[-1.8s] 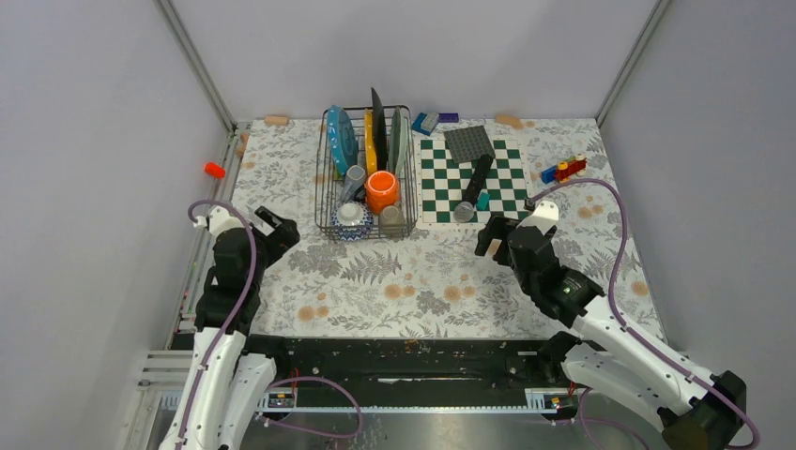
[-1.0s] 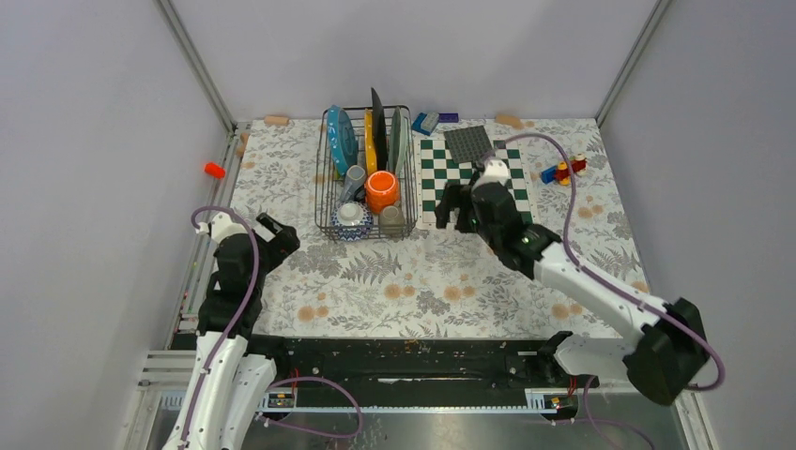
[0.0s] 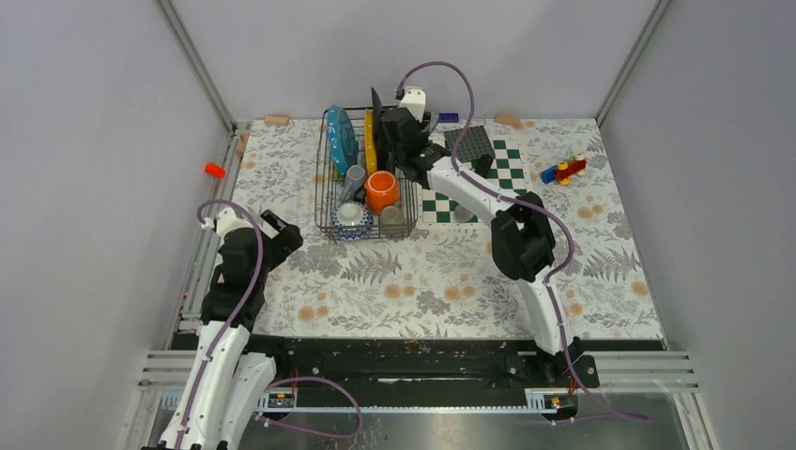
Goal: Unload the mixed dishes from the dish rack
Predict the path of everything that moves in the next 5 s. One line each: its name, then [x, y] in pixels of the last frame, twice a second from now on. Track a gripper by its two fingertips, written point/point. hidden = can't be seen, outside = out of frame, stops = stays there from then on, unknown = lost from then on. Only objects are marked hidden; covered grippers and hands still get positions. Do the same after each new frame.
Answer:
pale green flower plate: [399, 140] hidden hidden hidden hidden hidden hidden [405, 118] [435, 135] [426, 244] [404, 284]
robot's left gripper: [267, 249]/[295, 227] [268, 250]/[296, 228] [268, 250]/[296, 228] [267, 250]/[296, 228] [267, 250]/[295, 228] [266, 251]/[294, 229] [265, 252]/[293, 230] [265, 252]/[293, 231] [267, 252]/[294, 230] [284, 244]/[311, 227] [294, 244]/[320, 228]
robot's right gripper: [388, 132]/[414, 134] [391, 133]/[407, 134] [395, 133]/[408, 135] [401, 140]/[408, 141] [403, 139]/[410, 140] [403, 139]/[409, 138] [402, 129]/[408, 128] [407, 107]/[413, 107] [453, 126]/[461, 128] [442, 237]/[447, 237] [417, 279]/[421, 281]

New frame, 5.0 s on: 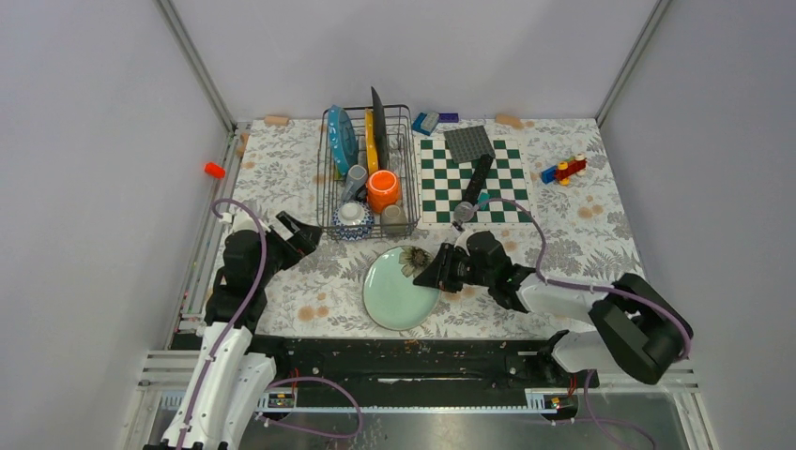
pale green flower plate: [402, 287] [380, 296] [362, 293] stops
robot's left gripper: [295, 244]/[320, 228] [297, 245]/[321, 229] [297, 245]/[322, 229] [297, 244]/[322, 229] [297, 244]/[322, 229] [297, 246]/[322, 230] [326, 213]/[354, 201] [362, 125]/[393, 117] [371, 127]/[402, 120] [373, 122]/[404, 115] [380, 129]/[407, 123]
robot's right gripper: [414, 280]/[418, 282] [391, 287]/[395, 289] [375, 287]/[379, 288] [371, 285]/[383, 289] [379, 279]/[400, 284] [401, 269]/[427, 273] [455, 255]/[482, 259] [467, 256]/[497, 260] stops

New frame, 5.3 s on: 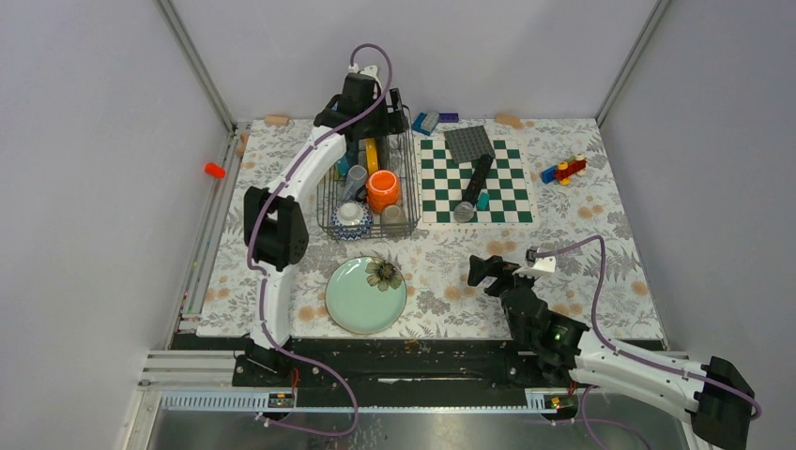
robot's left gripper: [381, 130]/[407, 125] [381, 130]/[403, 129] [378, 130]/[397, 129] [378, 133]/[394, 132] [376, 131]/[390, 130] stops

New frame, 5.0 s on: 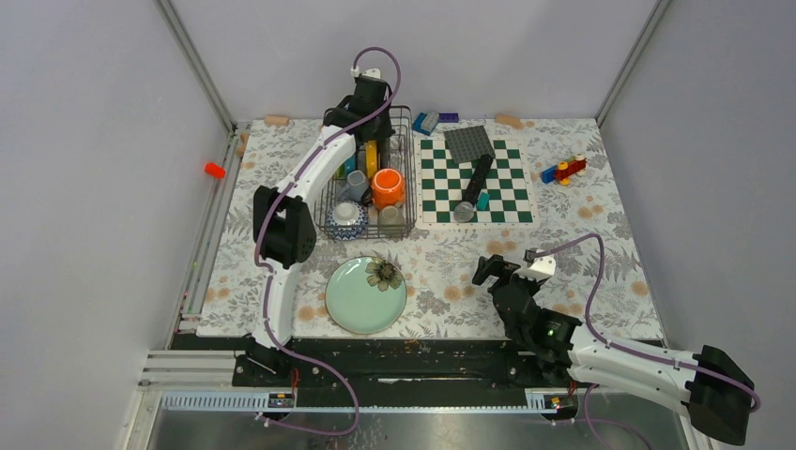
black square floral plate: [383, 128] [382, 127] [383, 118] [392, 117] [400, 158] [392, 217] [372, 251] [364, 260] [358, 268] stops
robot's left gripper: [384, 129]/[388, 128] [384, 121]/[387, 120] [385, 111]/[388, 111] [400, 110]/[403, 111] [408, 160]/[412, 161] [399, 229]/[402, 231] [371, 259]/[375, 260] [379, 272]/[383, 273] [381, 280]/[384, 281] stops

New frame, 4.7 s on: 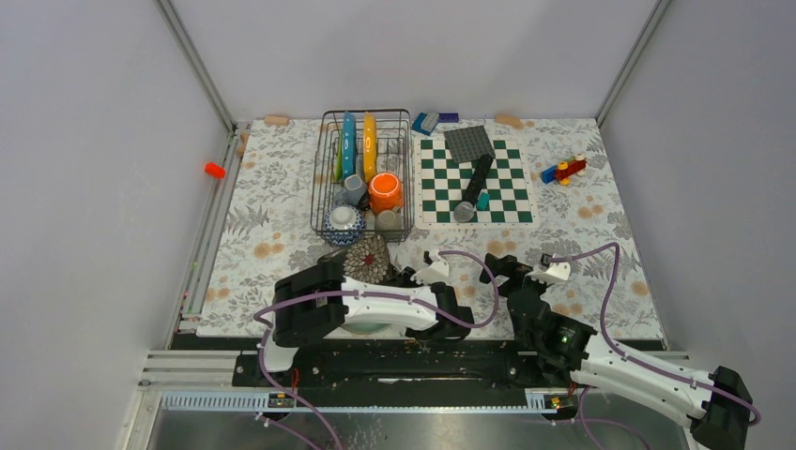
pale green flower plate: [366, 295] [366, 295] [366, 295] [371, 298] [381, 305] [389, 310] [389, 311] [389, 311] [389, 311] [395, 310] [398, 310]
black square floral plate: [356, 272] [356, 275] [357, 280] [363, 288] [371, 298] [377, 305] [377, 305] [377, 305] [377, 305] [385, 303] [389, 302]
robot's left gripper: [380, 284]/[382, 285] [377, 285]/[382, 288] [382, 289]/[393, 296] [382, 297]/[396, 307] [398, 307]/[416, 322] [412, 304]/[439, 325] [394, 260]/[430, 274] [361, 190]/[396, 188] [362, 180]/[395, 179] stops
robot's right gripper: [488, 254]/[519, 265] [489, 254]/[520, 265] [490, 254]/[521, 265] [491, 253]/[522, 265] [492, 252]/[522, 264] [492, 252]/[522, 264] [492, 254]/[523, 265] [451, 266]/[485, 264] [404, 288]/[435, 277] [418, 291]/[451, 284] [426, 288]/[459, 281]

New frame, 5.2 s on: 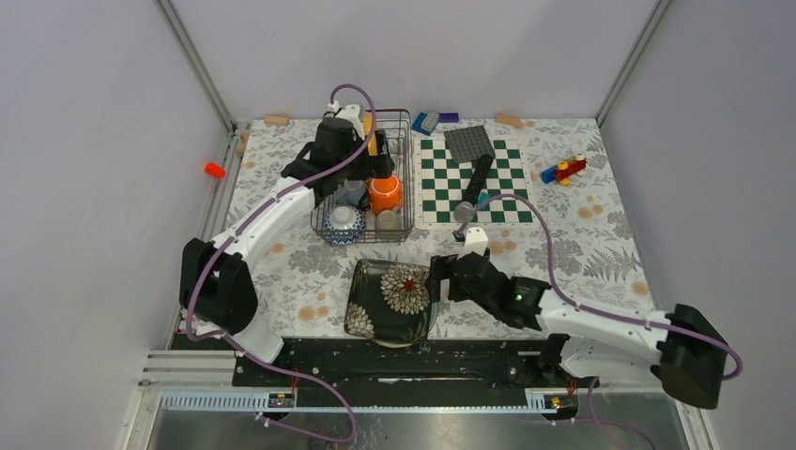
yellow dotted plate: [369, 147] [369, 147] [369, 147] [369, 147] [369, 147] [367, 141] [368, 128] [415, 156] [431, 217] [407, 282] [394, 296]
robot's left gripper: [359, 166]/[393, 165] [359, 139]/[391, 137] [365, 140]/[386, 140] [370, 140]/[377, 140] [371, 140]/[378, 139] [368, 128]/[374, 127] [372, 119]/[378, 118] [419, 158]/[426, 164] [421, 255]/[420, 264] [401, 295]/[396, 303] [391, 308]/[387, 315]
robot's right gripper: [426, 282]/[459, 276] [444, 274]/[476, 270] [445, 274]/[477, 270] [446, 273]/[478, 270] [446, 273]/[479, 269] [447, 271]/[479, 267] [448, 269]/[480, 266] [460, 273]/[492, 272] [484, 270]/[516, 274] [494, 268]/[529, 274] [497, 268]/[532, 274]

